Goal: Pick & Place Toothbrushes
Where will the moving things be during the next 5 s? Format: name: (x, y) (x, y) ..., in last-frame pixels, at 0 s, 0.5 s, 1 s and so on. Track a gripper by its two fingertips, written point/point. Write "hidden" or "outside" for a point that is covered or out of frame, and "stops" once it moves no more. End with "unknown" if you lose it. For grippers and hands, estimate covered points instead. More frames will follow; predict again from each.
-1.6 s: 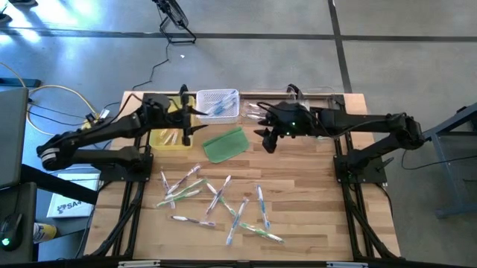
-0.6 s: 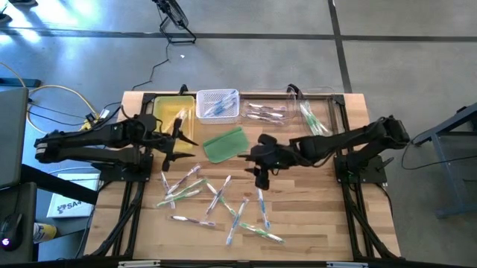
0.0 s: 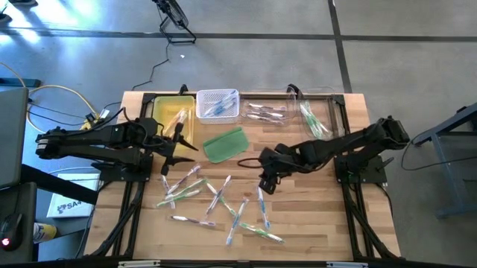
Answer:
blue wrapped toothbrush: (263, 207) (263, 207) (263, 207) (263, 207) (263, 207) (263, 204) (265, 184) (266, 165) (266, 146) (256, 130) (248, 117)
robot's left gripper: (198, 150)/(195, 160) (199, 147)/(196, 156) (199, 146)/(196, 156) (199, 147)/(196, 156) (198, 147)/(196, 156) (198, 147)/(196, 156) (199, 146)/(196, 156) (201, 142)/(199, 152) (201, 128)/(201, 138) (205, 103)/(208, 112) (211, 94)/(213, 102)
robot's right gripper: (260, 176)/(264, 169) (262, 186)/(267, 180) (259, 205)/(265, 201) (262, 214)/(269, 211) (262, 213)/(268, 210) (268, 207)/(269, 207) (270, 200)/(270, 200) (271, 181)/(271, 181) (272, 147)/(272, 147) (261, 126)/(261, 126) (250, 118)/(250, 118)

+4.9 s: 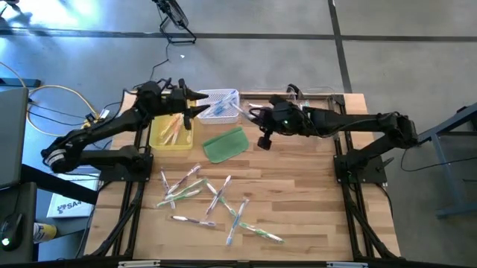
blue wrapped toothbrush: (249, 117) (243, 116) (238, 115) (237, 116) (236, 116) (233, 112) (230, 107) (224, 103) (220, 102) (220, 106) (219, 107)
robot's left gripper: (209, 96)/(210, 105) (219, 94)/(219, 102) (227, 102)/(227, 110) (230, 109)/(230, 118) (231, 109)/(231, 115) (231, 111)/(231, 114) (230, 108)/(230, 111) (220, 93)/(220, 95) (214, 94)/(215, 95) (218, 98)/(220, 100) (216, 94)/(218, 97)
robot's right gripper: (252, 120)/(252, 120) (247, 111)/(247, 110) (242, 118)/(242, 117) (241, 119)/(241, 119) (241, 119)/(241, 119) (240, 123)/(240, 122) (243, 127)/(245, 119) (257, 123)/(260, 113) (256, 126)/(259, 118) stops

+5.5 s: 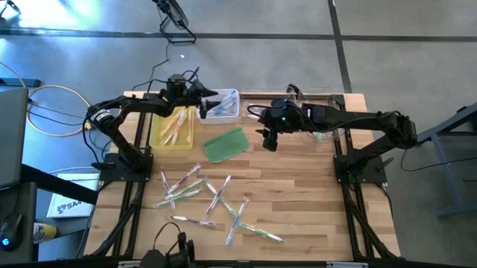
robot's left gripper: (218, 94)/(221, 102) (218, 89)/(221, 99) (218, 90)/(221, 99) (221, 91)/(223, 101) (223, 100)/(224, 112) (228, 112)/(227, 126) (229, 140)/(224, 154) (224, 155)/(218, 167) (224, 154)/(218, 167) (223, 155)/(218, 167) (227, 150)/(222, 163)
robot's right gripper: (256, 130)/(259, 122) (255, 130)/(258, 121) (254, 129)/(257, 121) (249, 128)/(252, 120) (263, 125)/(265, 118) (277, 133)/(278, 126) (279, 147)/(278, 140) (279, 151)/(278, 143) stops

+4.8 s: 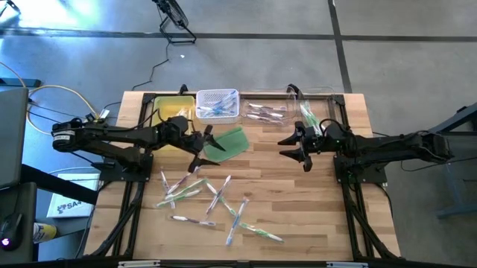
purple wrapped toothbrush: (218, 195) (218, 195) (218, 195) (218, 195) (218, 195) (218, 195) (217, 196) (217, 195) (220, 194) (223, 192) (228, 188)
robot's left gripper: (226, 152)/(220, 165) (227, 153)/(223, 166) (223, 160)/(222, 172) (222, 168)/(224, 179) (223, 176)/(227, 186) (221, 180)/(226, 189) (220, 182)/(225, 191) (220, 183)/(224, 190) (221, 184)/(223, 187) (228, 189)/(228, 189) (235, 187)/(235, 187)
robot's right gripper: (279, 152)/(278, 144) (279, 152)/(278, 145) (279, 154)/(278, 146) (279, 155)/(278, 148) (279, 156)/(278, 149) (280, 158)/(279, 150) stops

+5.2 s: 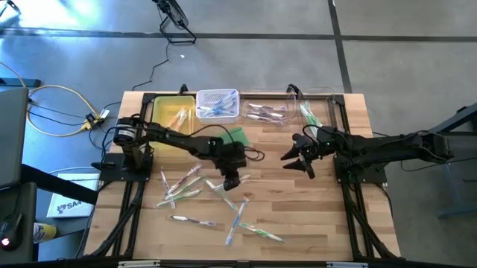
purple wrapped toothbrush: (230, 184) (250, 138) (257, 110) (261, 99) (262, 100) (262, 104) (263, 109) (264, 112) stops
robot's left gripper: (239, 182)/(239, 183) (255, 153)/(255, 154) (256, 100)/(256, 101) (271, 92)/(271, 93) (271, 92)/(271, 92) (273, 102)/(273, 103) (272, 105)/(272, 107) (272, 101)/(273, 109) (273, 104)/(274, 113) (273, 105)/(274, 114) (284, 120)/(282, 129)
robot's right gripper: (283, 166)/(281, 159) (287, 174)/(283, 167) (288, 175)/(283, 169) (289, 179)/(284, 172) (289, 179)/(284, 172) (289, 179)/(284, 173) (289, 179)/(284, 173) (288, 178)/(283, 171) (288, 178)/(283, 171) (284, 173)/(281, 165) (282, 168)/(279, 161)

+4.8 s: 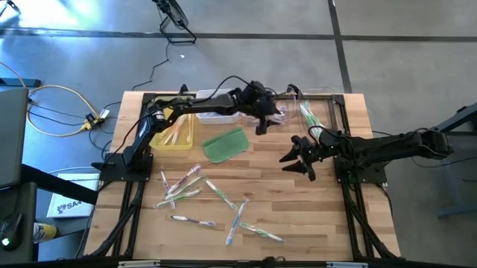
robot's left gripper: (280, 114)/(279, 123) (288, 120)/(285, 130) (277, 133)/(275, 143) (246, 139)/(244, 150) (242, 151)/(238, 162) (242, 151)/(237, 162) (226, 144)/(223, 156) (213, 144)/(210, 156) (214, 144)/(211, 156) (215, 145)/(211, 156) (200, 160)/(198, 168)
robot's right gripper: (282, 168)/(279, 162) (283, 169)/(280, 162) (285, 174)/(281, 167) (285, 173)/(281, 166) (285, 171)/(280, 163) (284, 170)/(280, 162) (293, 166)/(288, 158) (291, 165)/(287, 157) (287, 160)/(285, 151) stops

